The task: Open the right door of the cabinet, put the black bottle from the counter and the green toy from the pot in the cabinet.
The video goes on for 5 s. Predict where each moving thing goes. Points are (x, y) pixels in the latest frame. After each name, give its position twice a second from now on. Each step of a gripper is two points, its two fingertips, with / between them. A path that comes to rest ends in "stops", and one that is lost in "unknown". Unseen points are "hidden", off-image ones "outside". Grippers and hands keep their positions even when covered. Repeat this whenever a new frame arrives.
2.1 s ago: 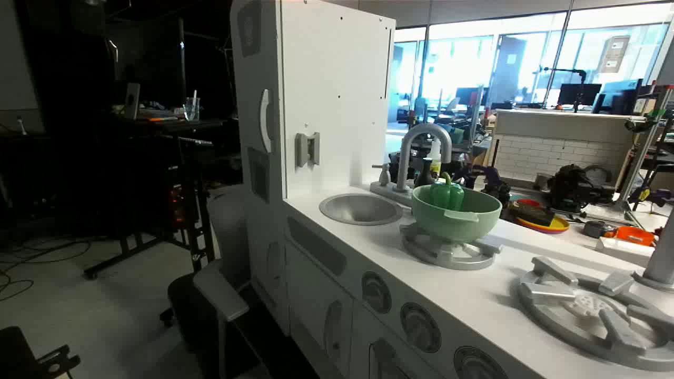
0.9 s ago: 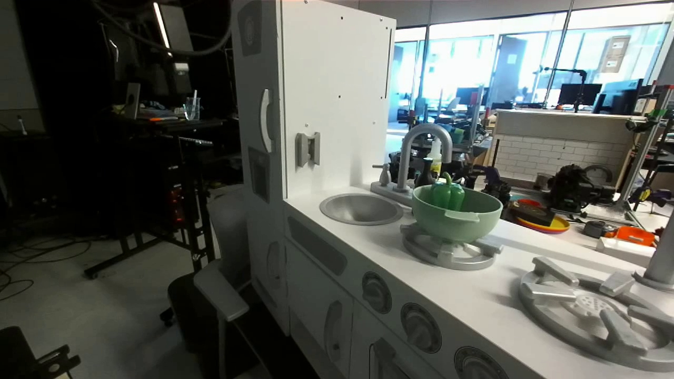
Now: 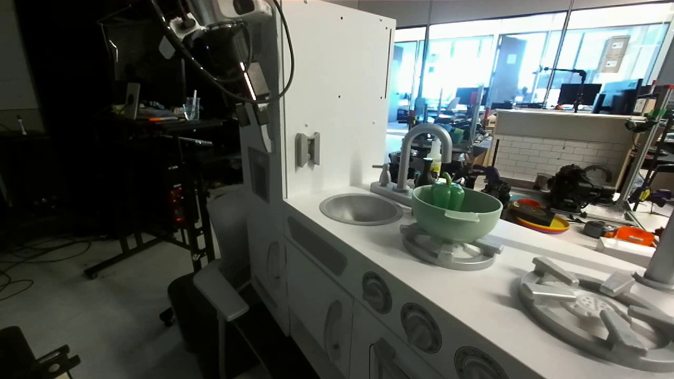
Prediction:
white cabinet door: (258, 108) (260, 108) (259, 108) (253, 110) (240, 110) (224, 106) (209, 103) stops
gripper: (263, 125)/(246, 126) (265, 129)/(250, 130) (263, 133)/(257, 134) (256, 133)/(254, 134) (205, 134)/(205, 134) (126, 132)/(125, 133) (100, 123)/(89, 129) (136, 76)/(112, 95) (199, 73)/(170, 94) (262, 106)/(233, 122) (304, 143)/(276, 150)

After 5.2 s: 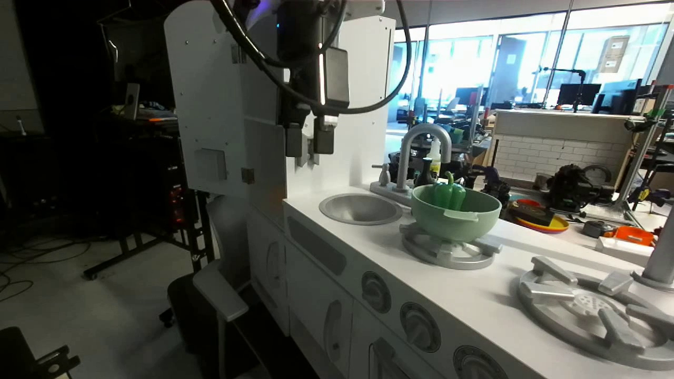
gripper: (322, 154)/(294, 157) (361, 189)/(334, 177) (383, 190)/(359, 173) (401, 154)/(379, 141) (410, 154)/(393, 141) (414, 158)/(399, 145) (427, 179)/(410, 167) (429, 179)/(412, 167) (427, 185)/(412, 172) (424, 193)/(409, 179) (425, 191)/(411, 178)

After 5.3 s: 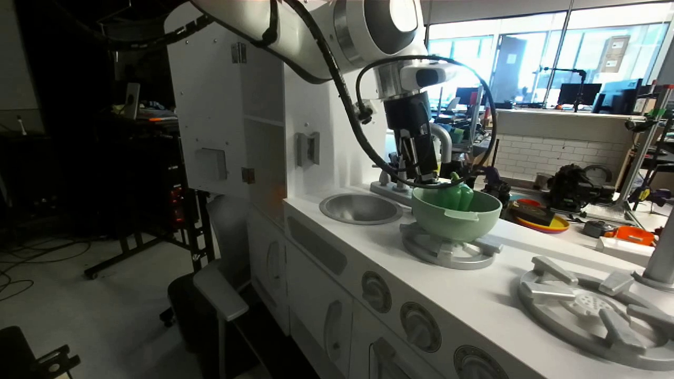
black bottle: (424, 179) (422, 174) (412, 170) (393, 165) (374, 161) (335, 139) (295, 115) (213, 103) (192, 69) (245, 71) (262, 91)
green toy pepper: (455, 198) (456, 198) (453, 198) (447, 198) (440, 198) stops
gripper: (426, 192)/(412, 178) (423, 197)/(416, 190) (417, 196)/(412, 191) (394, 186)/(388, 182) (376, 164)/(368, 162) (337, 141)/(326, 141) (308, 112)/(292, 115) (212, 98)/(193, 103) (196, 59)/(183, 66) (252, 69)/(242, 76) (266, 89)/(259, 95)

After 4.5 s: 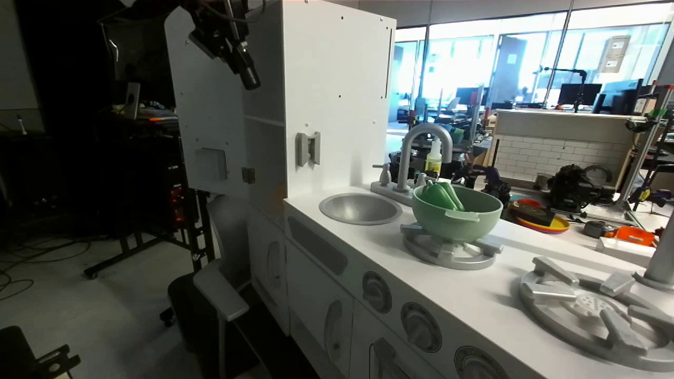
black bottle: (244, 69) (261, 89) (271, 97) (276, 103) (278, 108) stops
gripper: (250, 67)/(240, 73) (266, 89)/(258, 94) (278, 99)/(272, 104) (292, 102)/(285, 108) (297, 99)/(284, 113) (293, 98)/(280, 110) (291, 84)/(279, 98) (270, 68)/(251, 85) (249, 42)/(219, 63) (205, 47)/(162, 69) (161, 58)/(129, 86)

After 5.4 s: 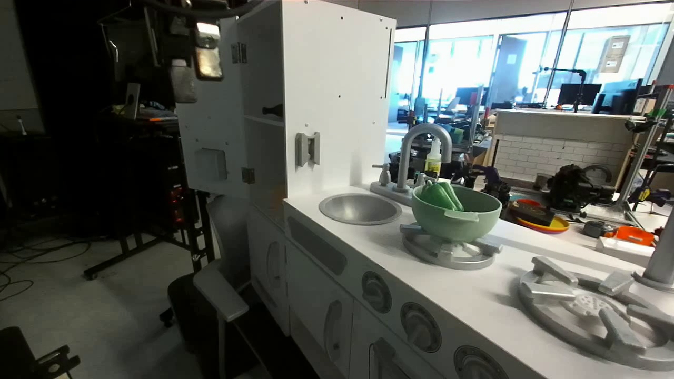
gripper: (213, 81)/(189, 102) (314, 95)/(289, 103) (365, 117)/(344, 118) (386, 152)/(371, 142) (396, 179)/(395, 155) (421, 165)/(424, 140) (426, 189)/(435, 163) (424, 203)/(437, 177) (425, 199)/(441, 175) (439, 185)/(455, 161) (442, 189)/(459, 166)

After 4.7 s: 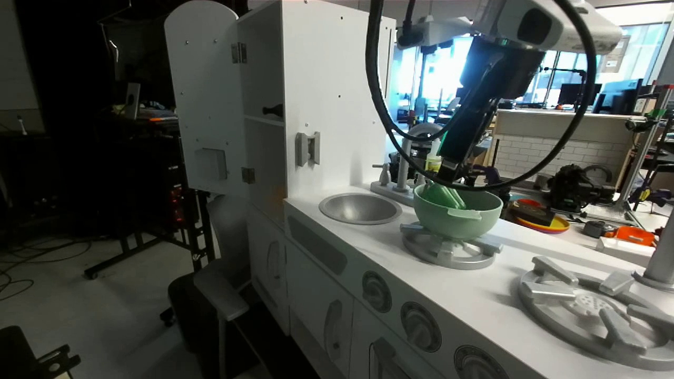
green toy pepper: (442, 198) (443, 199) (442, 198) (442, 195) (442, 197) (441, 199) (439, 199) (434, 202) (431, 206) (435, 209) (438, 212)
light green pot: (457, 211) (457, 211) (457, 210) (459, 209) (458, 210) (456, 212) (455, 214) (452, 217) (450, 221) (453, 223) (455, 225)
gripper: (443, 181)/(460, 158) (438, 198)/(456, 174) (432, 205)/(449, 182) (425, 206)/(442, 184) (424, 207)/(442, 185) (428, 208)/(448, 186) (427, 206)/(450, 183) (432, 210)/(459, 187) (451, 214)/(478, 190) (447, 208)/(470, 185) (427, 205)/(445, 185)

